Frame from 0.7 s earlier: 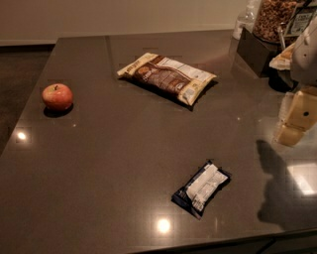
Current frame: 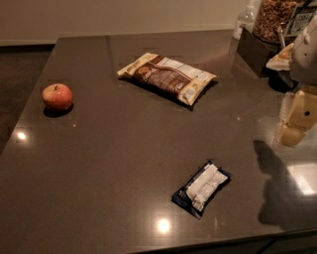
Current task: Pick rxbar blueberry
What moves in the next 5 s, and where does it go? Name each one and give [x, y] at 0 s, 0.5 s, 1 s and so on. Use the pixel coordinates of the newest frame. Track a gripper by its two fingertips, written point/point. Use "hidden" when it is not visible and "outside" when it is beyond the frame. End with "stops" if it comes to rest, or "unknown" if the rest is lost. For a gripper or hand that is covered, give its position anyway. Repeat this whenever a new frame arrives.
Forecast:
blue and white snack bar: [202, 189] [202, 189] [202, 189] [202, 189] [202, 189] [202, 189] [202, 189] [202, 187] [204, 182] [205, 172] [204, 159]
robot gripper: [267, 66]/[280, 150] [240, 87]/[269, 174] [214, 107]/[257, 198] [191, 131]/[236, 222] [183, 143]/[228, 232] [182, 148]/[226, 234] [184, 160]/[219, 227] [187, 169]/[210, 216] [189, 167]/[205, 202] [191, 158]/[203, 184] [191, 144]/[202, 170]

